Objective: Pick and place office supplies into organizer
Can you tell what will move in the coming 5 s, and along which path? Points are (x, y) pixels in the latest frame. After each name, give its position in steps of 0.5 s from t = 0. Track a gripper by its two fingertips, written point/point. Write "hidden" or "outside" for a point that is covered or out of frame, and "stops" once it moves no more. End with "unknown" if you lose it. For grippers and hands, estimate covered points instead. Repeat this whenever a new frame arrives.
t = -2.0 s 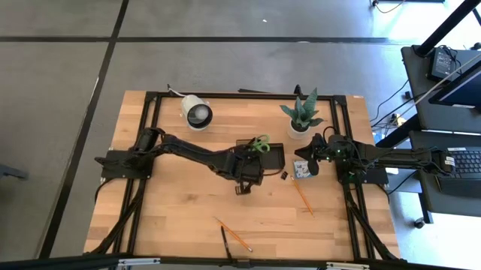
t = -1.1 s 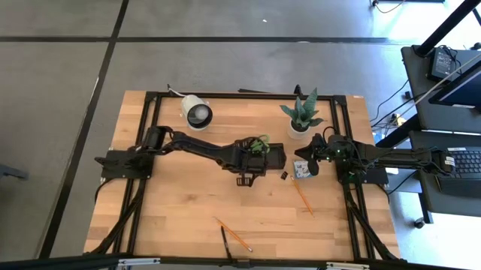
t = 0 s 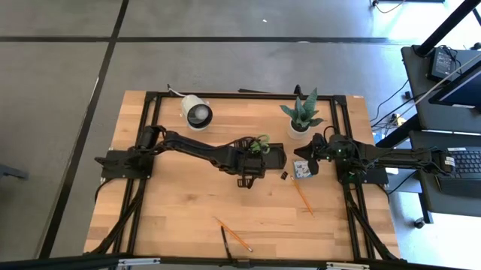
robot's left gripper: (249, 158)/(249, 164) (244, 168)/(243, 175) (245, 168)/(245, 175) (230, 165)/(230, 171) (230, 165)/(229, 171) (230, 165)/(229, 171) (230, 159)/(230, 165) stops
robot's right gripper: (294, 153)/(294, 151) (294, 157)/(293, 155) (290, 175)/(290, 172) (279, 182)/(278, 179) (273, 186)/(272, 184) (273, 187)/(271, 183) (269, 187)/(266, 179) (280, 185)/(275, 178) (284, 179)/(279, 174) (286, 179)/(280, 174) (288, 175)/(283, 171)

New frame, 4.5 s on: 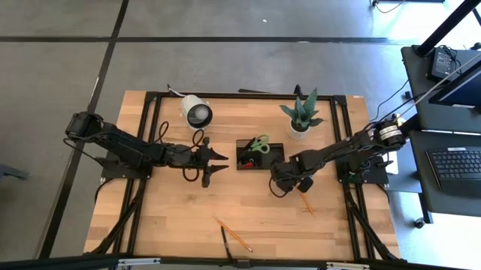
robot's right gripper: (286, 179)/(280, 174) (288, 175)/(283, 171) (287, 174)/(285, 172) (288, 174)/(286, 172) (286, 174)/(285, 172) (285, 174)/(285, 174) (284, 181)/(284, 181) (249, 170)/(249, 170) (248, 163)/(248, 163) (249, 165)/(249, 162) (265, 167)/(265, 160)

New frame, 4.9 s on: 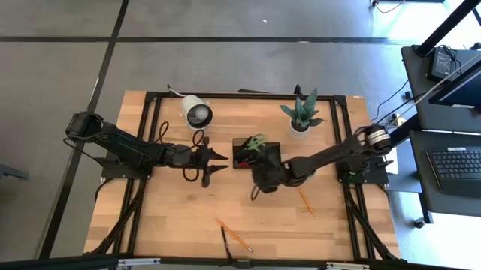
blue sticky note pad: (303, 169) hidden (303, 169) (303, 169) (303, 169) (303, 168) (306, 167) hidden hidden hidden (281, 163)
robot's right gripper: (256, 167)/(256, 160) (287, 177)/(290, 170) (292, 168)/(297, 162) (293, 169)/(297, 164) (293, 170)/(297, 165) (294, 169)/(297, 166) (296, 168)/(296, 168) (294, 168)/(294, 168) (292, 159)/(292, 159) (285, 163)/(285, 163) (289, 157)/(289, 157)

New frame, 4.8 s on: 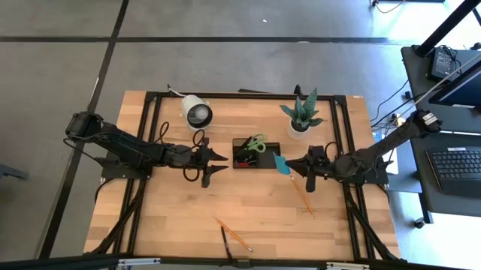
blue sticky note pad: (282, 165) (281, 161) (280, 156) (276, 156) (271, 157) (266, 157) stops
robot's right gripper: (286, 162)/(286, 162) (289, 154)/(289, 154) (285, 152)/(285, 152) (279, 152)/(279, 152) (273, 151)/(273, 151) (265, 151)/(265, 151) (264, 153)/(264, 153) (264, 155)/(264, 155) (265, 156)/(265, 156) (271, 156)/(271, 156) (272, 158)/(273, 157)

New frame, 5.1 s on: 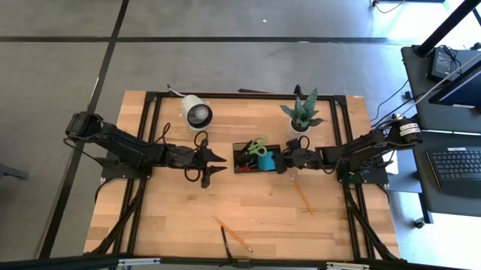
robot's right gripper: (271, 158)/(272, 158) (273, 157)/(273, 157) (278, 155)/(278, 155) (279, 157)/(280, 156) (278, 159)/(282, 155) (278, 157)/(282, 153) (274, 159)/(275, 153) (278, 161)/(278, 155) (277, 163)/(278, 158) (283, 168)/(285, 163) (294, 177)/(297, 172)

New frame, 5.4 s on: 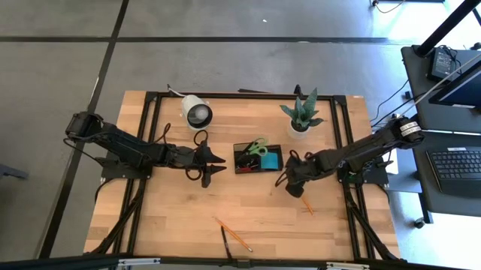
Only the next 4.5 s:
orange pencil: (302, 197) hidden hidden (292, 193) (276, 194) (262, 195) (259, 195) stops
robot's left gripper: (226, 162)/(227, 167) (226, 162)/(227, 167) (226, 162)/(227, 167) (226, 162)/(227, 168) (227, 173)/(227, 179) (237, 188)/(237, 196) (242, 191)/(242, 200) stops
robot's right gripper: (292, 180)/(295, 175) (291, 184)/(294, 179) (292, 185)/(293, 182) (282, 191)/(282, 190) (256, 198)/(256, 198) (249, 195)/(249, 195) (249, 195)/(249, 195) (248, 195)/(248, 195) (248, 198)/(248, 193) (271, 191)/(272, 187)

